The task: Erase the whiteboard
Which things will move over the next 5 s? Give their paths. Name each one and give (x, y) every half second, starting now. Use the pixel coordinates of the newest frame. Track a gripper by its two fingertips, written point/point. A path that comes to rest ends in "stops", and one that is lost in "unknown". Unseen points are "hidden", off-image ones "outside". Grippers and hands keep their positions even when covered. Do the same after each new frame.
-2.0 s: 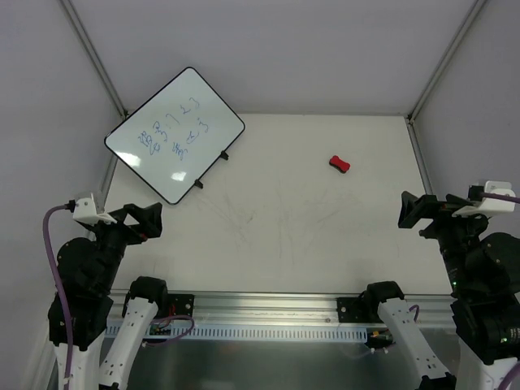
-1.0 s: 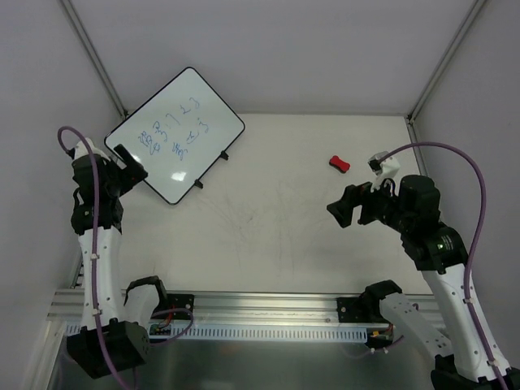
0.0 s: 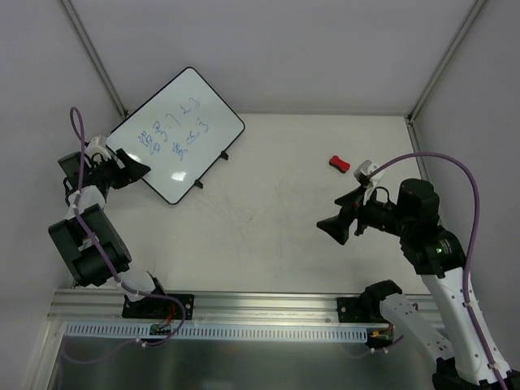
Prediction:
black-framed whiteboard: (176, 135) (176, 135) (176, 135) (176, 135) (176, 135) (176, 135) (177, 129) (185, 117) (237, 154) (241, 160) (241, 163)
robot's left gripper: (134, 172)/(148, 167) (135, 171)/(145, 167) (139, 168)/(145, 165) (142, 166)/(145, 164) (146, 161)/(148, 160) (148, 159)/(148, 159) (141, 144)/(141, 144) (152, 136)/(153, 136) (199, 158)/(199, 158) (204, 170)/(204, 170) (206, 178)/(206, 178)
robot's right gripper: (318, 223)/(335, 201) (314, 220)/(330, 199) (312, 217)/(327, 196) (311, 217)/(326, 197) (310, 216)/(325, 197) (309, 217)/(324, 198) (309, 217)/(324, 197) (309, 212)/(324, 193) (310, 203)/(327, 186) (308, 183)/(328, 169) (327, 160)/(345, 155)

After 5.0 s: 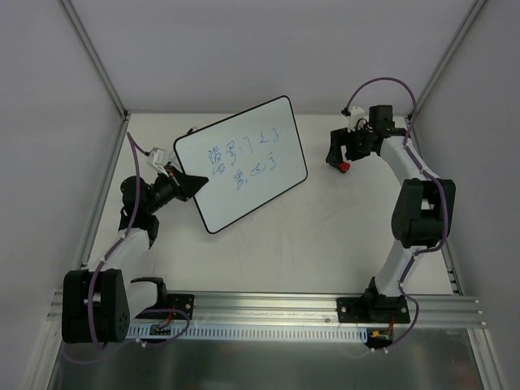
red eraser: (340, 164) (340, 164) (340, 164) (339, 164) (338, 165) (335, 165) (320, 159) (271, 128) (268, 134) (276, 142) (275, 138)
robot's left gripper: (206, 178)/(206, 178) (206, 183)/(206, 184) (206, 185)/(207, 185) (207, 186)/(207, 186) (207, 187)/(207, 187) (207, 188)/(208, 188) (207, 189)/(208, 189) (209, 193)/(209, 193) stops
robot's right gripper: (327, 160)/(345, 155) (328, 162)/(346, 157) (329, 165)/(344, 161) (331, 166)/(344, 163) (333, 166)/(344, 163) (335, 165)/(339, 164) (320, 159)/(324, 159) (272, 127)/(275, 127) (268, 135)/(271, 135) (277, 142)/(280, 143) (274, 138)/(277, 139)

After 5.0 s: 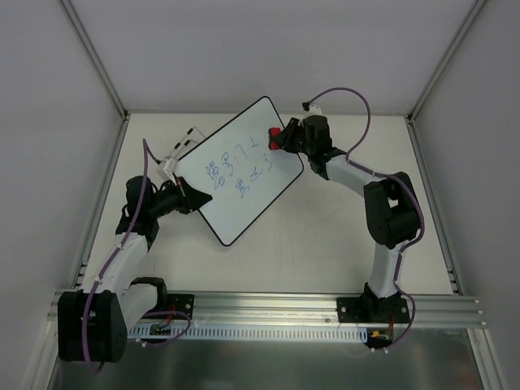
red eraser: (275, 138) (265, 125) (287, 146) (269, 138) (249, 130) (256, 139) (247, 127) (252, 133) (273, 168) (270, 166) (244, 137)
robot's right gripper: (274, 138)/(277, 139) (265, 125)/(268, 126) (287, 146)/(290, 147) (268, 138)/(271, 139) (242, 125)/(245, 125) (265, 146)/(268, 146) (249, 128)/(253, 129) (250, 131)/(253, 132) (273, 167)/(276, 168) (271, 168)/(274, 169) (244, 137)/(246, 138)

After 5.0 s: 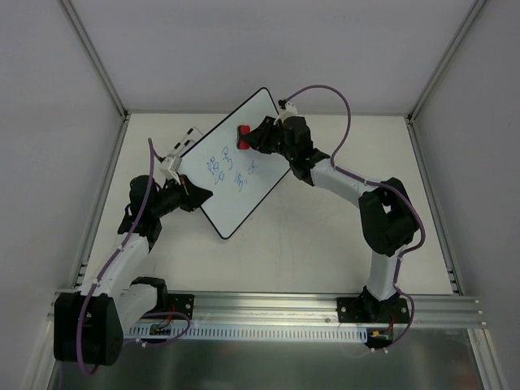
red eraser: (244, 137) (248, 146) (248, 148) (231, 136) (240, 157) (241, 157) (244, 151) (266, 171) (251, 160) (250, 165) (262, 192)
robot's right gripper: (244, 137)/(246, 138) (248, 145)/(250, 146) (248, 148)/(251, 149) (230, 134)/(233, 134) (242, 162)/(245, 162) (240, 152)/(243, 152) (247, 154)/(250, 154) (267, 172)/(270, 173) (247, 155)/(250, 155) (250, 170)/(253, 170) (262, 193)/(265, 193)

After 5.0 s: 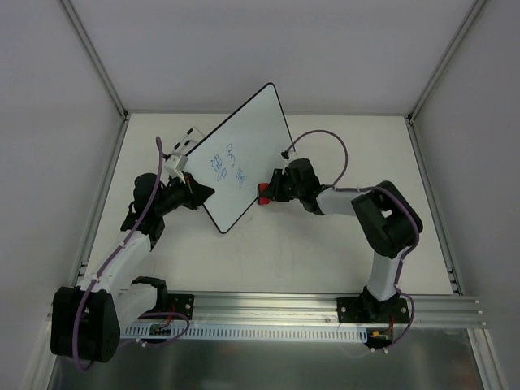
red eraser: (264, 193) (240, 171) (236, 167) (243, 184) (235, 160) (225, 133) (243, 154) (228, 150) (231, 154) (251, 165) (226, 158)
robot's right gripper: (262, 193)/(265, 193) (240, 171)/(243, 171) (234, 160)/(237, 160) (246, 188)/(248, 188) (237, 167)/(240, 167) (226, 134)/(229, 134) (250, 157)/(253, 157) (238, 152)/(241, 152) (224, 151)/(227, 150) (257, 168)/(260, 168) (227, 158)/(230, 157)

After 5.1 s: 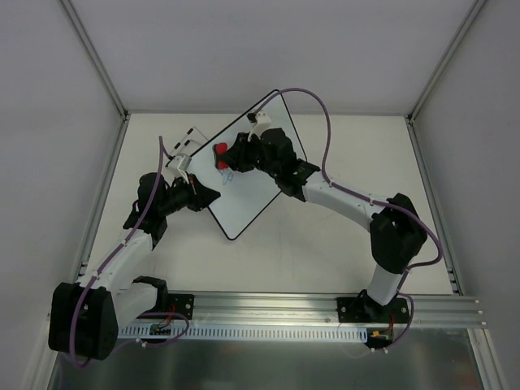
black-framed whiteboard: (247, 163) (248, 164) (248, 164) (246, 162) (246, 161) (247, 160) (247, 160) (250, 163) (259, 173) stops
red eraser: (221, 156) (223, 167) (246, 183) (223, 168) (223, 172) (241, 193) (245, 184) (285, 171) (327, 179) (348, 188) (349, 194)
robot's right gripper: (221, 157)/(224, 156) (224, 167)/(228, 166) (246, 183)/(249, 182) (222, 168)/(225, 167) (218, 169)/(222, 168) (241, 194)/(244, 193) (246, 181)/(249, 181) (288, 171)/(292, 172) (331, 174)/(334, 175) (349, 187)/(353, 188) (341, 191)/(361, 200)

